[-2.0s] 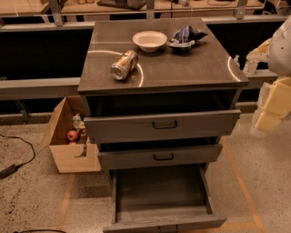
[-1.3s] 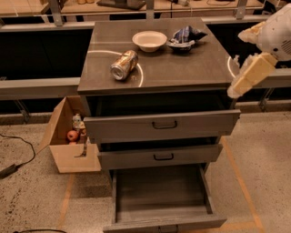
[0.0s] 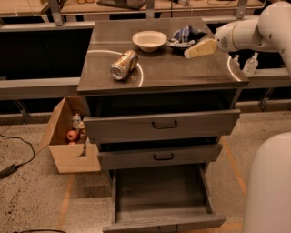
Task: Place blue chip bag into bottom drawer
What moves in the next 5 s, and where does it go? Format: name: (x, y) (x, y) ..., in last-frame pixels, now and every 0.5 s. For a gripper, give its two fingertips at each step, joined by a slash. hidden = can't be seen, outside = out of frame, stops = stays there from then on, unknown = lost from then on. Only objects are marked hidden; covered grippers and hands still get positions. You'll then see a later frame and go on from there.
blue chip bag: (186, 39) (186, 39) (186, 39) (186, 39) (186, 39) (185, 39) (185, 39) (179, 39) (181, 38) (189, 37) (192, 39)
white bowl: (150, 40) (150, 40) (150, 40) (150, 40) (150, 40) (150, 40) (150, 40) (143, 39) (139, 37) stops
robot gripper: (186, 55)/(193, 33) (186, 54)/(193, 33) (185, 52)/(192, 33) (183, 50)/(190, 31) (178, 48)/(186, 30) (170, 48)/(178, 30) (165, 47)/(175, 30) (169, 43)/(175, 35) (176, 40)/(180, 36) (189, 37)/(191, 33) (194, 38)/(195, 34)

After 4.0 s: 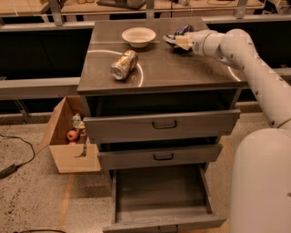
blue chip bag: (181, 38) (189, 37) (192, 39) (192, 43) (193, 47) (194, 51) (198, 67) (201, 81) (195, 96) (185, 120) (173, 152)
robot gripper: (176, 40)/(180, 36) (189, 37)/(191, 33) (194, 38)/(195, 34) (194, 41)/(195, 36) (197, 43)/(198, 38) (201, 45)/(202, 39) (205, 60)/(206, 54) (208, 74)/(209, 68) (201, 89)/(203, 84) (190, 114)/(192, 109) (177, 148)/(179, 142)

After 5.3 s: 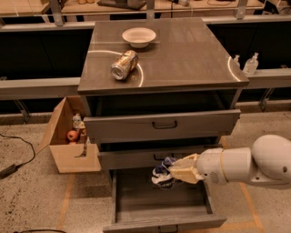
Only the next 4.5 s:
blue chip bag: (167, 173) (163, 194) (158, 205) (158, 197) (160, 188) (159, 187) (154, 185) (149, 188) (148, 196) (147, 201)
robot gripper: (170, 171)/(172, 166) (164, 192)/(167, 187) (159, 202)/(161, 197) (159, 195)/(161, 191) (162, 187)/(164, 183) (161, 185)/(162, 182) (155, 183)/(156, 180) (148, 186)/(151, 181) (145, 193)/(150, 184) (142, 197)/(150, 185)

